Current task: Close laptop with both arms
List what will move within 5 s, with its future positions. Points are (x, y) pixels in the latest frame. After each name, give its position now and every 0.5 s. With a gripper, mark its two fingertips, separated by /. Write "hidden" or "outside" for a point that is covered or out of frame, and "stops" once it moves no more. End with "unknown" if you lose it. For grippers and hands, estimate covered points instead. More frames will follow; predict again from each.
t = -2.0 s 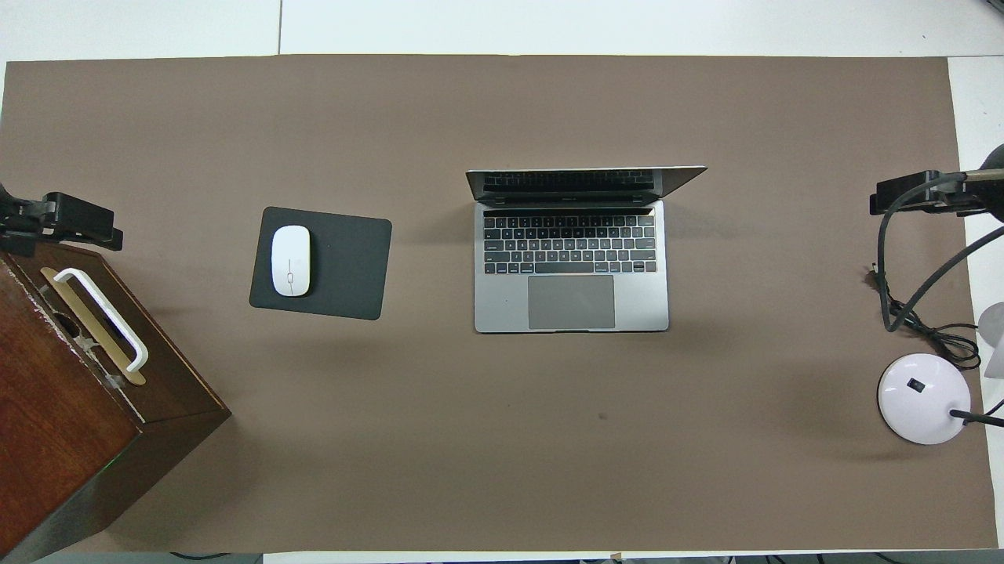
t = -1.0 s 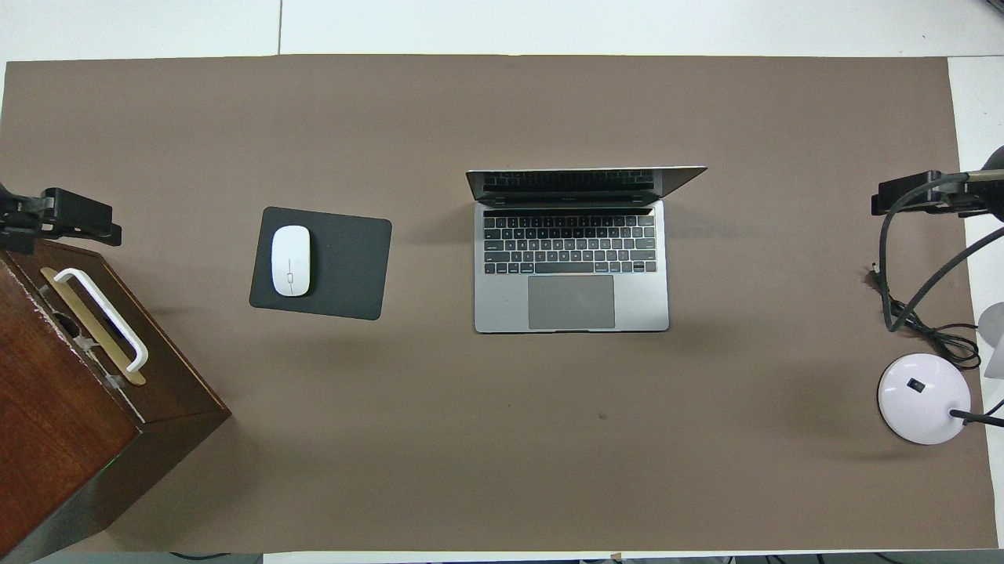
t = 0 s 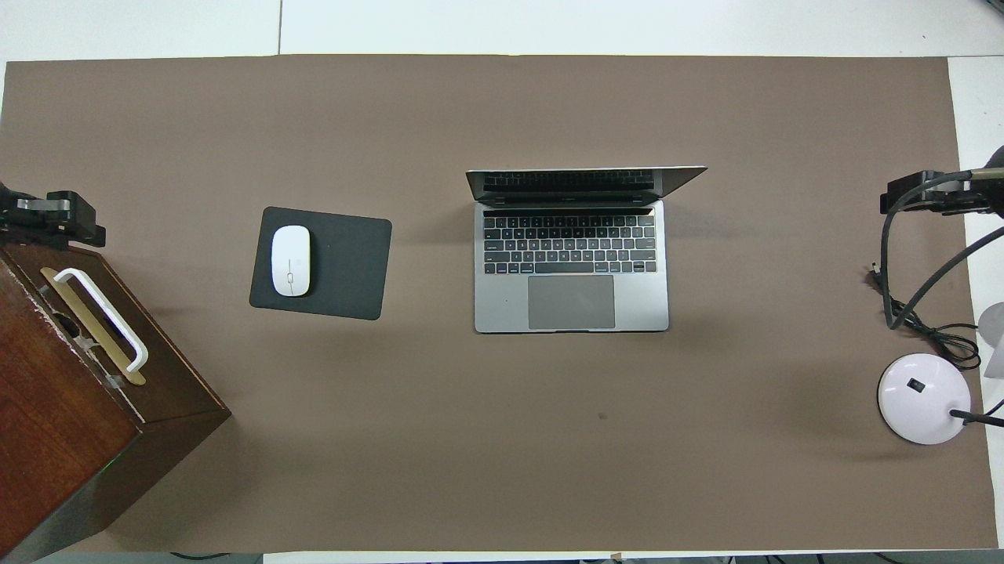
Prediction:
robot's left gripper: (96, 236)/(60, 240) (124, 233)/(124, 233) (236, 241)/(236, 241) (323, 265)/(322, 265) (399, 289)/(399, 289) (446, 298)/(446, 298) (472, 292)/(472, 291) (486, 296)/(485, 296) (488, 297)/(487, 297) stops
robot's right gripper: (944, 204)/(886, 203) (917, 196)/(912, 196) (907, 142)/(906, 142) (730, 97)/(729, 97) (611, 123)/(610, 123) (602, 127)/(601, 127) (605, 125)/(604, 125) (607, 127)/(606, 127) (609, 128)/(608, 128) (608, 142)/(607, 142) (608, 181)/(607, 181)

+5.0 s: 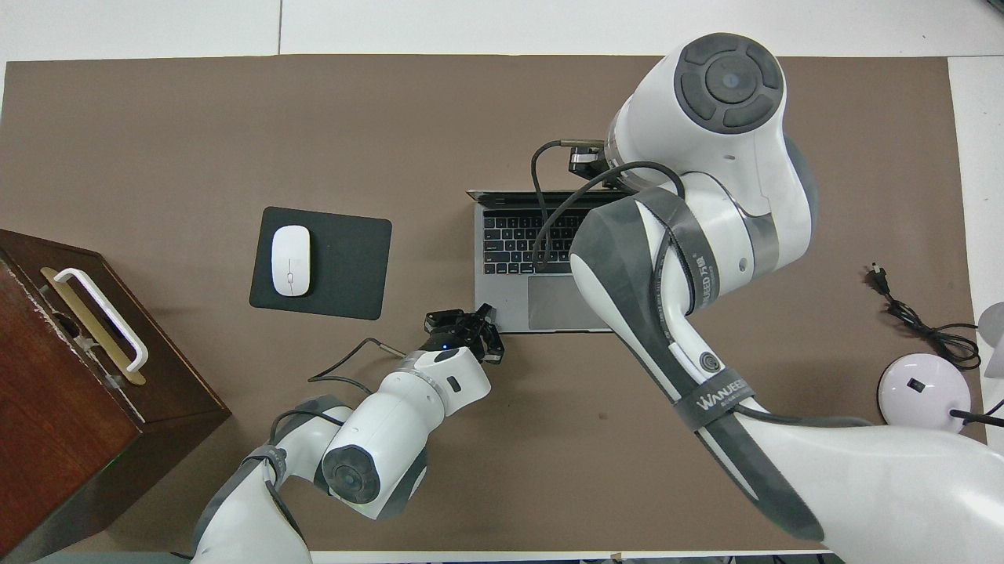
robot's left gripper: (489, 305)/(488, 305) (489, 306)/(488, 306) (489, 306)/(488, 306) (489, 306)/(488, 306) (489, 306)/(488, 306) (489, 306)/(488, 306) (488, 306)/(488, 306) (488, 306)/(487, 305) (472, 313)/(471, 313) (443, 331)/(442, 331) (385, 317)/(384, 317)
robot's right gripper: (608, 180)/(607, 179) (625, 235)/(624, 235) (626, 259)/(626, 259) (623, 261)/(622, 260) (620, 263)/(620, 263) (620, 263)/(619, 262) (631, 260)/(630, 260) (825, 211)/(825, 211) (967, 198)/(967, 198) (929, 201)/(928, 201) (945, 200)/(900, 201)

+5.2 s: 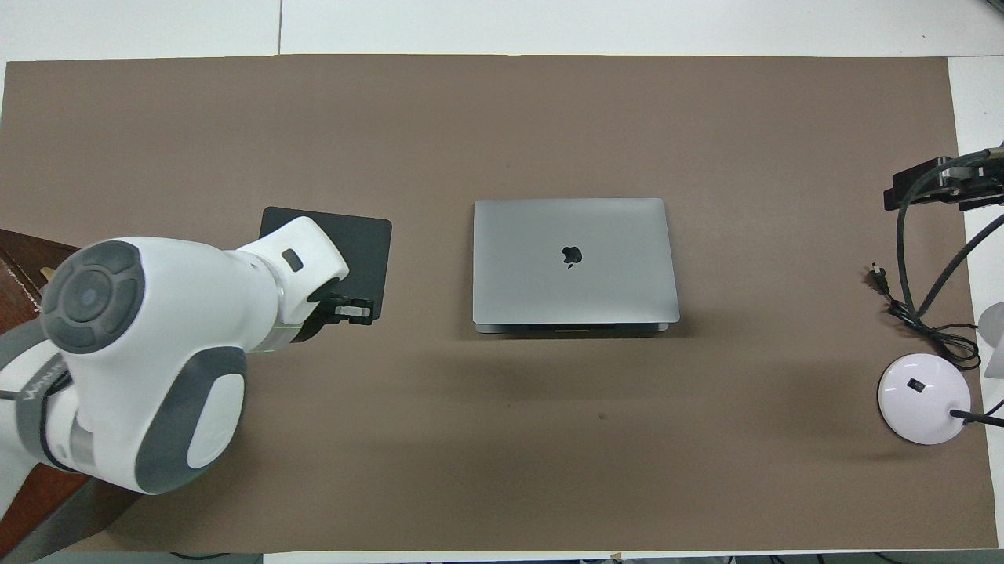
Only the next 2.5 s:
robot's left gripper: (356, 305)/(350, 304) (271, 286)/(207, 286) (152, 242)/(73, 254) (98, 209)/(16, 226) (129, 219)/(51, 233) (128, 230)/(49, 243)
robot's right gripper: (959, 200)/(891, 200) (969, 199)/(887, 199) (969, 200)/(888, 199) (969, 202)/(888, 201) (974, 204)/(893, 202) (982, 206)/(900, 203)

